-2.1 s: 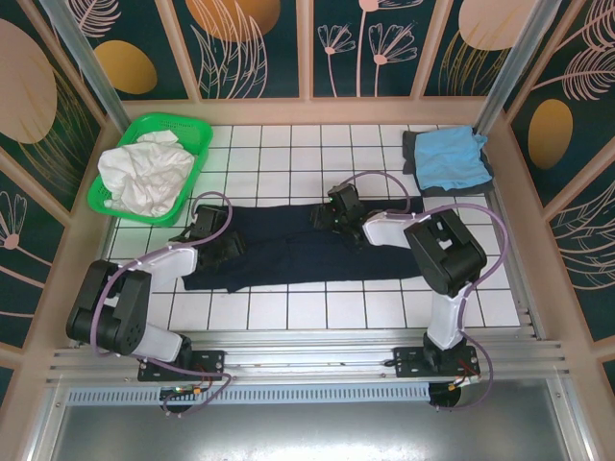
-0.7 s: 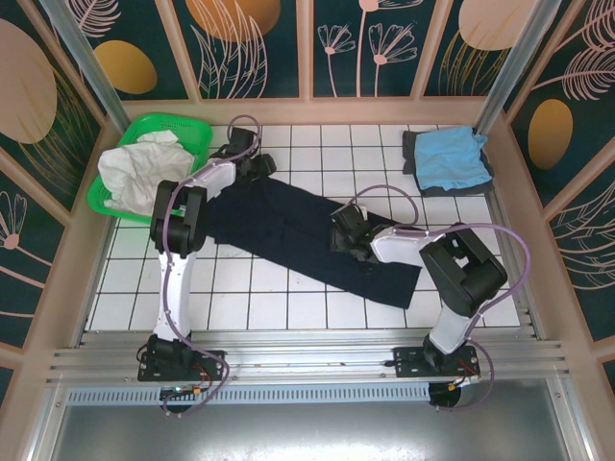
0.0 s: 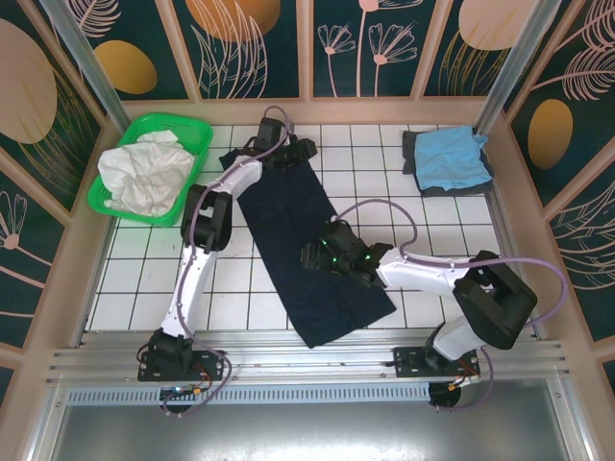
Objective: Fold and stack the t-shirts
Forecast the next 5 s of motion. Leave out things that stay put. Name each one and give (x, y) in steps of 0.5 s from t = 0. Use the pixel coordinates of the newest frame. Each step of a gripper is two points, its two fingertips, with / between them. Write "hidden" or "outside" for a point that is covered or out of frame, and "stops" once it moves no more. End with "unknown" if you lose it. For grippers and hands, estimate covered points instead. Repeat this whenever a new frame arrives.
navy t-shirt: (305, 245) (305, 245) (298, 241) (299, 239) (300, 238) (300, 238) (302, 237) (311, 233) (311, 234) (311, 231) (310, 227)
left gripper: (311, 141)/(316, 153) (297, 153)/(302, 166) (323, 143)/(328, 156) (310, 151)/(314, 166) (277, 183)/(281, 201) (266, 255)/(269, 273) (263, 277)/(267, 291) (273, 288)/(275, 304) (282, 307)/(281, 321) (281, 311)/(280, 320) (279, 300)/(280, 309)
right gripper: (302, 263)/(305, 247) (319, 273)/(321, 255) (285, 292)/(287, 275) (310, 284)/(313, 268) (332, 280)/(334, 264) (337, 273)/(339, 258) (332, 276)/(331, 260) (346, 285)/(346, 269) (352, 316)/(356, 300) (348, 309)/(350, 298) (346, 295)/(348, 285)

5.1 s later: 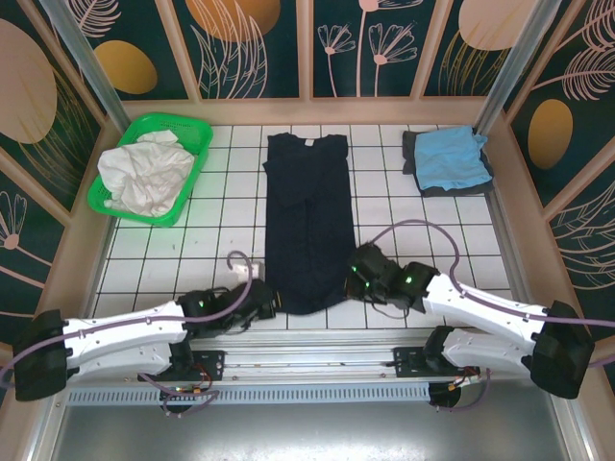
navy t-shirt: (309, 226) (307, 204) stops
left gripper: (279, 298)/(280, 306) (277, 227)/(278, 235) (277, 211)/(278, 221) (282, 193)/(283, 209) (280, 223)/(282, 239) (280, 238)/(282, 253) (276, 225)/(278, 240) (272, 208)/(274, 222) (269, 210)/(271, 224) (266, 227)/(269, 239) (264, 243)/(268, 255)
right gripper: (346, 292)/(348, 282) (342, 228)/(344, 218) (339, 214)/(341, 205) (319, 230)/(321, 214) (314, 232)/(313, 215) (311, 202)/(309, 186) (322, 200)/(321, 185) (336, 206)/(338, 192) (343, 219)/(345, 205) (343, 237)/(346, 223) (344, 255)/(347, 240)

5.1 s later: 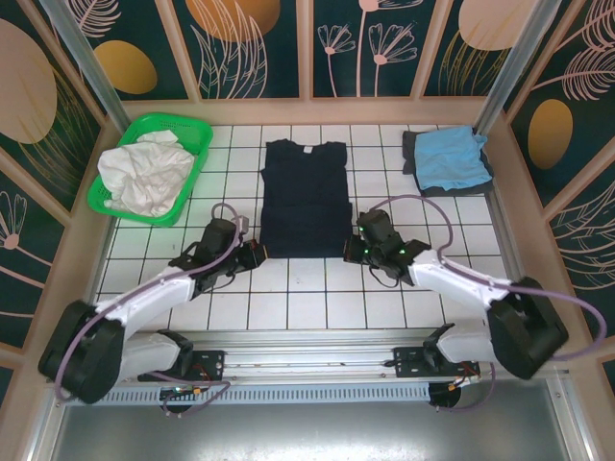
navy t-shirt: (306, 201) (304, 203) (307, 197) (308, 188) (309, 184) (310, 185) (309, 193) (306, 211) (301, 227) (295, 235) (289, 243)
left gripper: (263, 246)/(267, 258) (259, 219)/(261, 229) (264, 171)/(266, 180) (266, 155)/(268, 163) (271, 149)/(273, 159) (275, 150)/(277, 160) (271, 164)/(273, 173) (272, 191)/(274, 202) (272, 212)/(275, 226) stops
right gripper: (344, 258)/(347, 244) (343, 225)/(344, 214) (343, 177)/(345, 168) (342, 156)/(344, 147) (340, 151)/(343, 141) (338, 159)/(340, 148) (344, 176)/(346, 165) (334, 199)/(334, 186) (324, 219)/(325, 205) (322, 231)/(324, 217) (319, 242)/(323, 229)

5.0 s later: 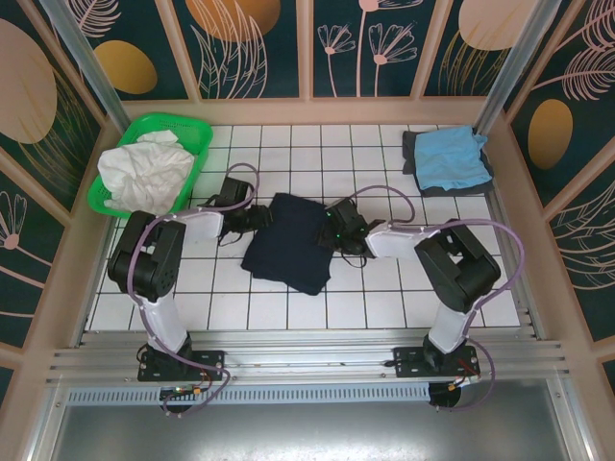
navy t-shirt: (289, 243) (285, 245) (285, 245) (315, 221) (344, 197) (406, 151) (432, 159) (443, 158) (453, 150) stops
left gripper: (269, 210)/(272, 224) (265, 220)/(267, 234) (265, 220)/(267, 234) (261, 219)/(263, 234) (257, 218)/(260, 233) stops
right gripper: (319, 242)/(323, 229) (310, 243)/(313, 229) (311, 250)/(313, 237) (332, 220)/(332, 208) (353, 191)/(352, 180) (395, 147)/(393, 137) (443, 150)/(443, 140) (457, 152)/(458, 141) (472, 144)/(474, 134) (478, 142)/(481, 128) (467, 143)/(472, 125)

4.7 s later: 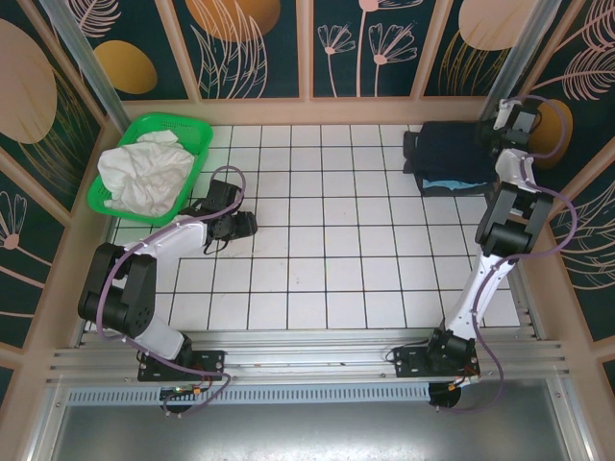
right gripper: (478, 143)/(481, 126) (460, 143)/(465, 124) (417, 152)/(419, 134) (415, 166)/(416, 149) (402, 164)/(405, 147) (404, 174)/(405, 158) (407, 182)/(407, 168) (404, 173)/(403, 158) (396, 153)/(395, 140) (396, 151)/(394, 139) (398, 156)/(397, 144)

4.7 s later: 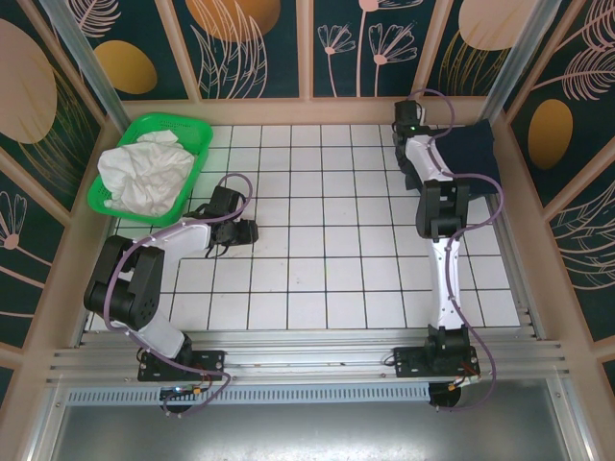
navy t-shirt: (456, 161) (455, 162) (453, 164) (450, 166) (449, 167) (454, 170) (465, 172) (465, 172) (464, 164) (463, 151) (462, 149)
light blue folded t-shirt: (453, 167) (451, 168) (450, 169) (448, 170) (448, 171) (452, 173) (460, 179) (460, 179) (460, 171) (459, 157) (458, 155)
dark grey folded t-shirt: (446, 171) (445, 172) (444, 173) (442, 174) (441, 175) (445, 177) (455, 181) (455, 181) (456, 174) (456, 161) (456, 158)
left gripper: (256, 223)/(258, 238) (256, 223)/(258, 238) (256, 223)/(258, 238) (256, 223)/(258, 238) (257, 223)/(258, 238) (257, 222)/(259, 237) (259, 221)/(261, 236) (259, 221)/(261, 236) (259, 221)/(261, 236) (245, 222)/(253, 233) (207, 224)/(231, 224)
right gripper: (398, 155)/(396, 143) (399, 157)/(397, 144) (401, 159)/(400, 145) (404, 161)/(405, 146) (438, 155)/(442, 140) (448, 158)/(453, 146) (464, 168)/(469, 155) (453, 185)/(462, 174) (445, 187)/(456, 175) (440, 179)/(455, 170) (432, 193)/(458, 192)

